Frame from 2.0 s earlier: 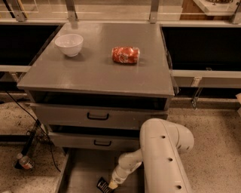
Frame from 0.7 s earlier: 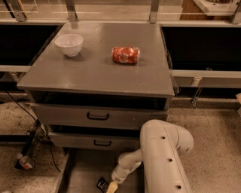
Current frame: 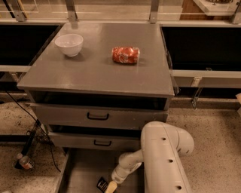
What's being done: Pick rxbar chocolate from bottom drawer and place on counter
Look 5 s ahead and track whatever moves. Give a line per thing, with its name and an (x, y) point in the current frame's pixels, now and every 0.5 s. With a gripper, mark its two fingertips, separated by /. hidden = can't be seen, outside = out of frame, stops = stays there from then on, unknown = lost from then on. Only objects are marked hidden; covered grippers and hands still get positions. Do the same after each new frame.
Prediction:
gripper: (106, 191)/(115, 176) (106, 191)/(115, 176) (106, 191)/(114, 178) (107, 191)/(113, 180) (109, 190)/(111, 183) (107, 191)/(113, 179) stops

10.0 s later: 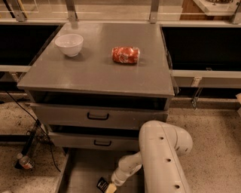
gripper: (107, 191)/(115, 179) (107, 191)/(114, 180) (107, 191)/(114, 180) (107, 191)/(114, 181) (107, 191)/(114, 181) (107, 191)/(114, 182) (107, 191)/(113, 183) (107, 191)/(113, 184) (107, 191)/(113, 185) (108, 191)/(112, 186) (108, 191)/(111, 188)

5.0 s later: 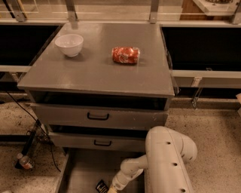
gripper: (108, 191)/(111, 188) (109, 191)/(111, 191) (109, 191)/(110, 191) (110, 191)/(111, 191) (111, 191)/(111, 190) (111, 187)/(110, 184) (109, 179)/(108, 177) (109, 179)/(108, 177) (109, 179)/(108, 177) (108, 182)/(110, 175) (105, 191)/(115, 169)

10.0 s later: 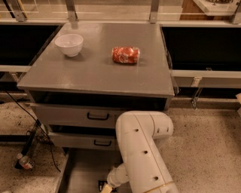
black rxbar chocolate bar: (108, 186) (108, 186) (108, 186) (108, 186) (108, 186) (108, 186) (108, 186) (107, 189) (106, 190) stops
gripper: (101, 191)/(113, 168) (100, 191)/(111, 170) (101, 191)/(107, 178) (102, 190)/(104, 185) (101, 191)/(110, 172) (101, 191)/(111, 175) (102, 191)/(110, 177) (102, 191)/(106, 182) (103, 191)/(104, 187) stops

